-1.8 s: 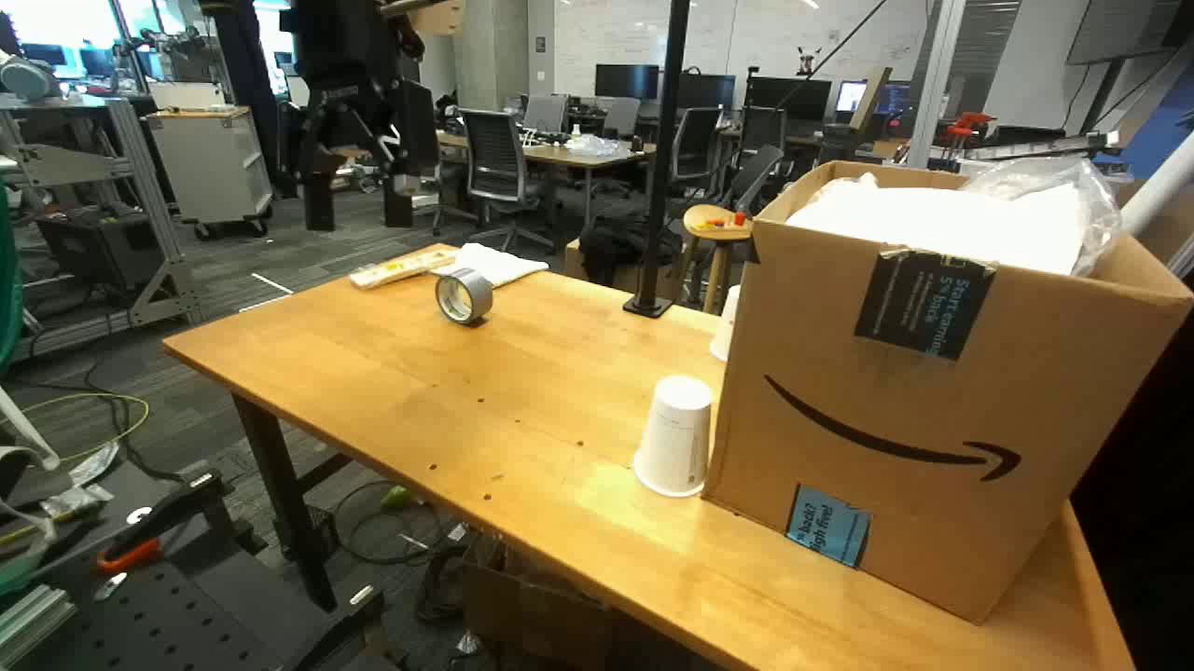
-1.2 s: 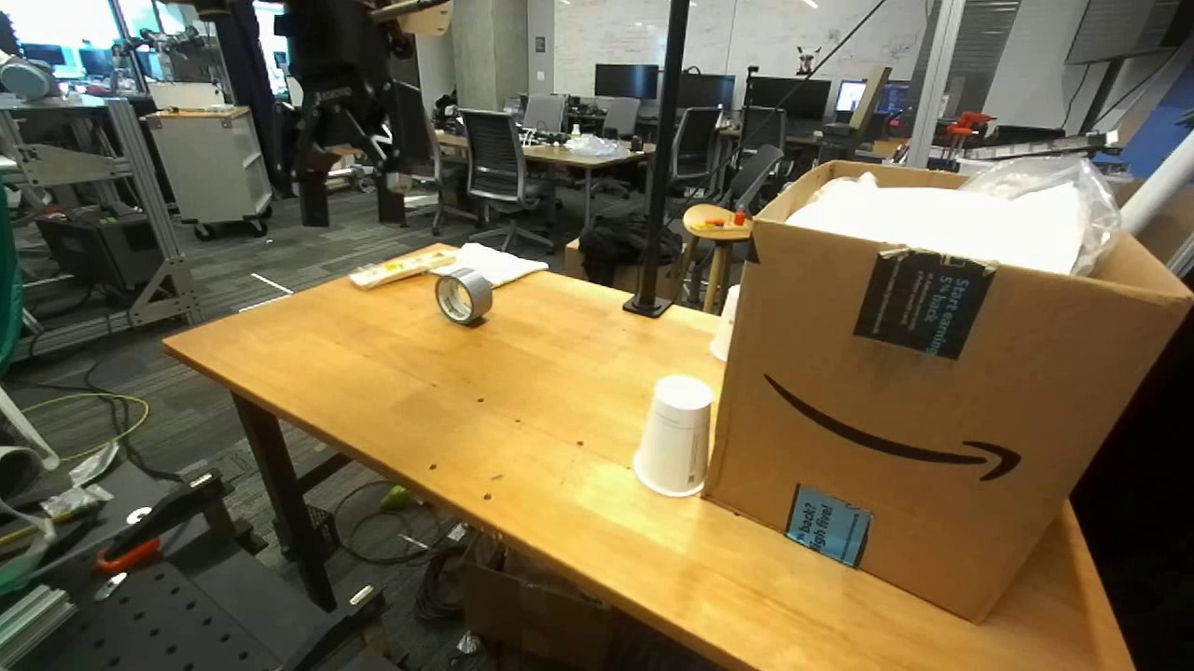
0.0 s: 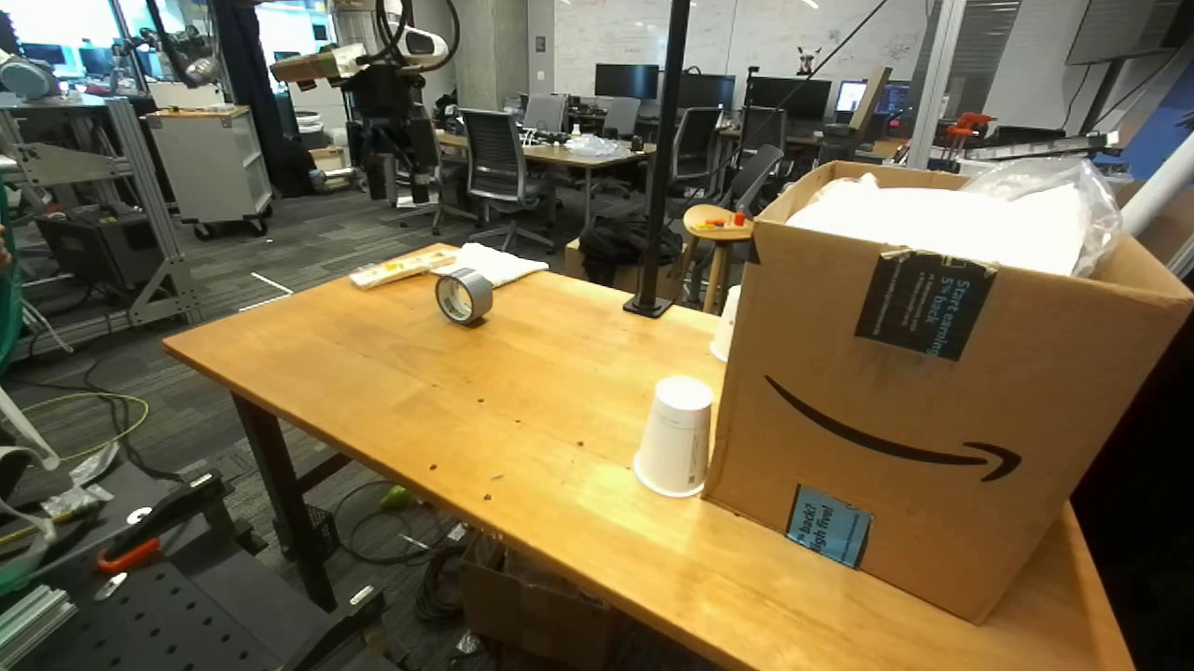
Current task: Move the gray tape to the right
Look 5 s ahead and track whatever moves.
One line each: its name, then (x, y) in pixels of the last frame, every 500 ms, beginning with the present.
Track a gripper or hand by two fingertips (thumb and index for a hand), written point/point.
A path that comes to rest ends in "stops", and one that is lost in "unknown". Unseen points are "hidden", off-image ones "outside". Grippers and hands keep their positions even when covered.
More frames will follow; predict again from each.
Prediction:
human hand: outside outside (32, 270)/(67, 276) (25, 281)/(60, 287) (19, 293)/(53, 298) (15, 300)/(48, 306) outside outside outside outside outside
gripper: (422, 202)/(382, 200) (430, 220)/(392, 215) (424, 233)/(388, 228) (436, 260)/(400, 254) (436, 278)/(400, 270) (439, 281)/(403, 273) (450, 283)/(416, 274) (459, 288)/(425, 278) (447, 290)/(412, 280) (427, 276)/(389, 268) (416, 277)/(376, 269)

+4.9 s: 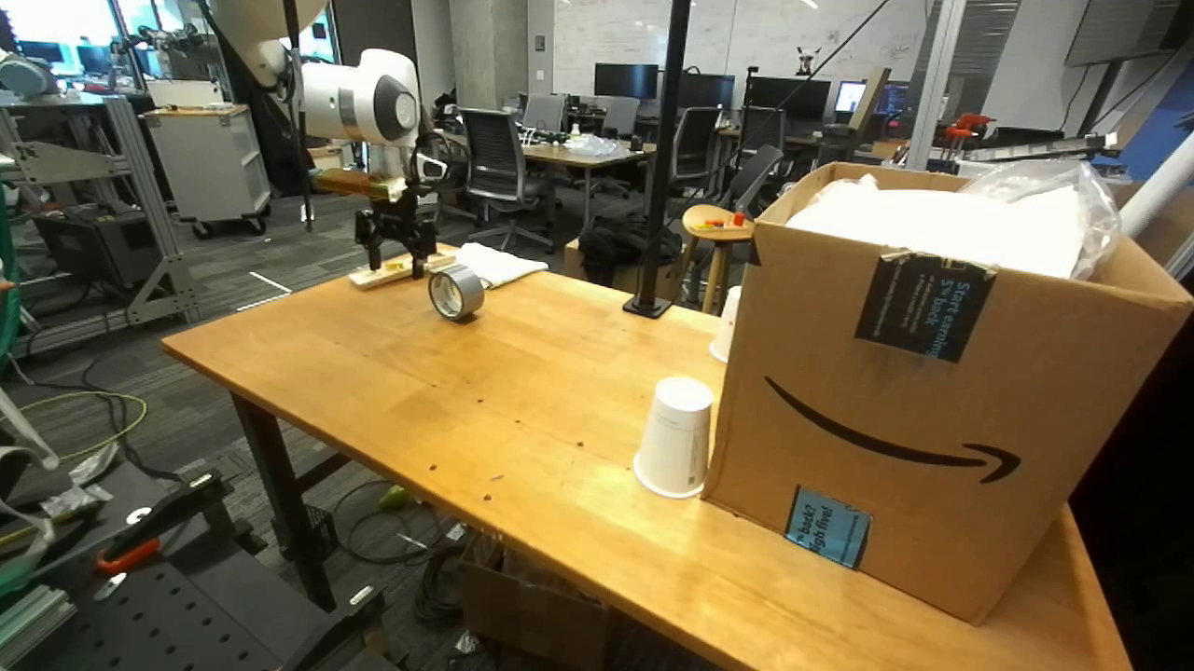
gray tape roll: (457, 293) (466, 296) (468, 298) (473, 300) (478, 302) (483, 304) (506, 314) (530, 325) (551, 334) (570, 343) (596, 354)
human hand: outside (9, 283)/(43, 293) (19, 295)/(54, 304) (16, 300)/(49, 308) (11, 303)/(42, 310) (6, 307)/(34, 313) outside outside outside outside outside
gripper: (418, 278)/(378, 270) (414, 272)/(372, 265) (429, 271)/(388, 265) (440, 280)/(399, 274) (444, 287)/(403, 281) (466, 288)/(426, 281) (479, 288)/(439, 281) (480, 297)/(440, 291) (506, 308)/(465, 301) (515, 324)/(474, 316) (530, 342)/(488, 332)

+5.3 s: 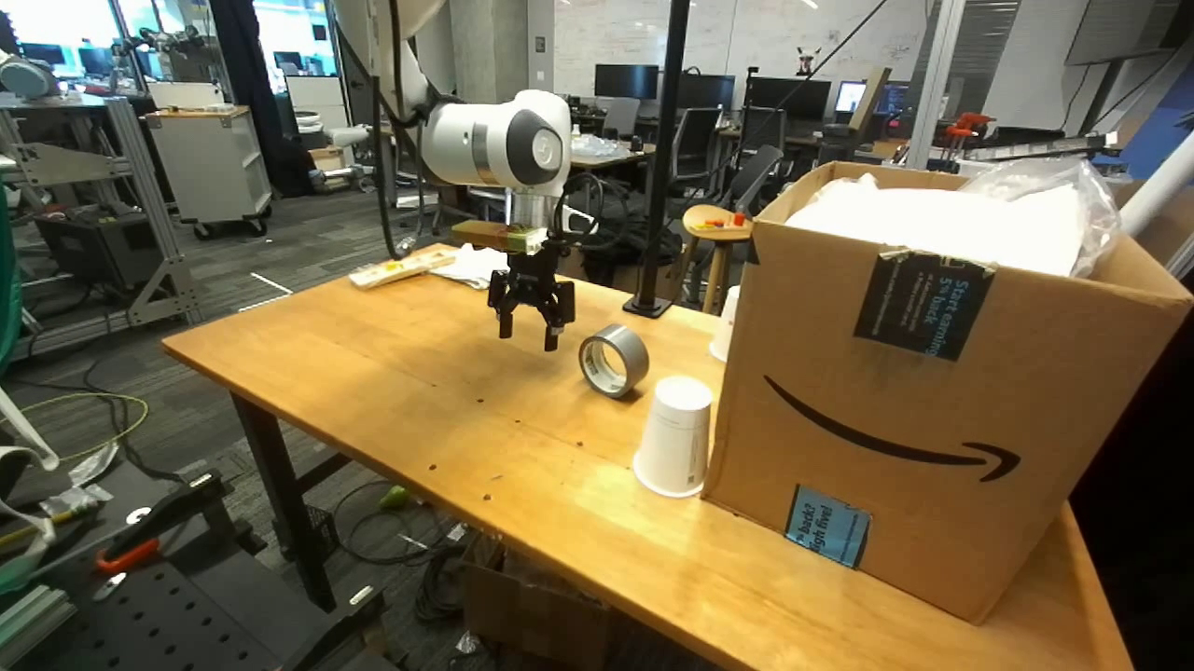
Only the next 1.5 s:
gray tape roll: (614, 362) (633, 369) (662, 378) (692, 388)
gripper: (551, 352)/(508, 340) (588, 366)/(543, 352) stops

